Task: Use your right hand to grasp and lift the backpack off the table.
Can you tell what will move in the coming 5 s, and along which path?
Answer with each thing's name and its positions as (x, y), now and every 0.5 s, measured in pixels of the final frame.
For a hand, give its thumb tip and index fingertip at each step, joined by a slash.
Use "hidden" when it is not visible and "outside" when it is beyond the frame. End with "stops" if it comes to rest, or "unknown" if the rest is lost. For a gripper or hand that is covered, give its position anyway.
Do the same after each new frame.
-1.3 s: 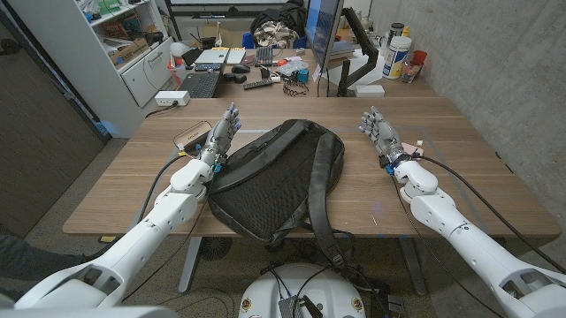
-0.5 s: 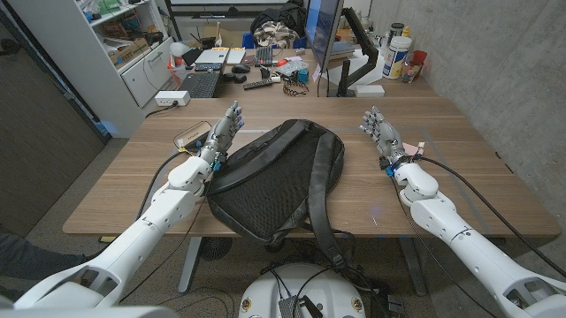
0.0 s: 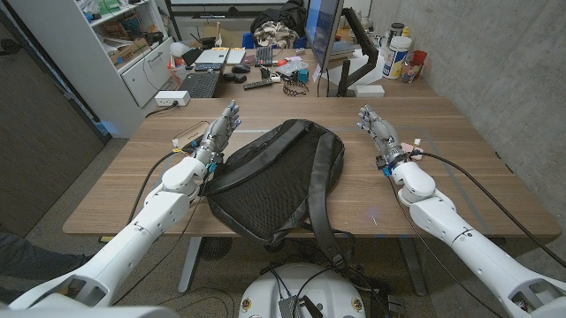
left hand: (236, 107)/(233, 101) (232, 105)/(229, 99) (227, 103)/(224, 97) (223, 101)/(219, 95) stops
right hand: (362, 110)/(366, 105) (349, 109)/(353, 104) (337, 108)/(340, 103) (325, 107)/(326, 102) (318, 112)/(323, 101) (312, 117)/(320, 101) (309, 121)/(317, 103) (307, 126)/(314, 105) (305, 128)/(312, 107) stops

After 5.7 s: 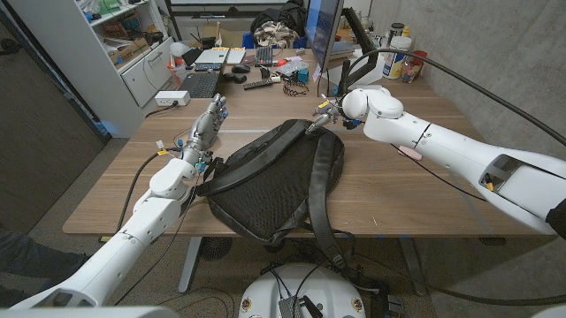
black backpack: (278, 181) (278, 181) (278, 181) (278, 181) (277, 183) (276, 185) (276, 183) (279, 178) (284, 171) (290, 165) (295, 158)
left hand: (224, 99)/(218, 95) (225, 100)/(220, 95) (228, 102)/(222, 97) (230, 102)/(224, 96) (231, 101)/(225, 96) (230, 100)/(224, 95) (229, 99)/(223, 94) (230, 99)/(224, 93) (232, 98)/(227, 92) (234, 96)/(229, 91) (237, 94)/(232, 89)
right hand: (307, 133)/(313, 114) (307, 135)/(313, 117) (306, 137)/(314, 120) (305, 140)/(315, 124) (310, 141)/(318, 128) (313, 141)/(319, 130) (313, 137)/(316, 128) (313, 130)/(315, 121) (318, 122)/(318, 110) (323, 114)/(321, 102) (328, 104)/(325, 91)

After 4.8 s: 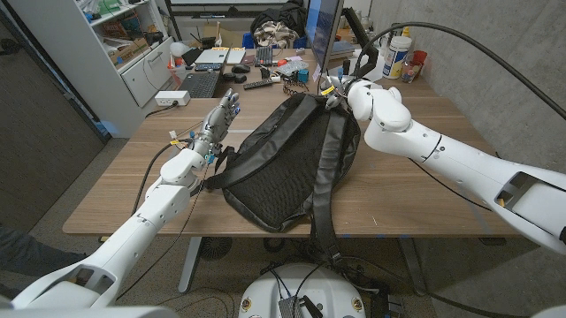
black backpack: (293, 162) (299, 153) (306, 142) (312, 132) (317, 122) (320, 111) (326, 94) (331, 76) (332, 64) (333, 51) (333, 47)
right hand: (326, 109)/(324, 96) (331, 97)/(326, 84) (334, 84)/(331, 70) (337, 72)/(333, 57) (339, 60)/(334, 44) (337, 49)/(331, 32) (339, 31)/(334, 15) (343, 11)/(338, 0) outside outside outside

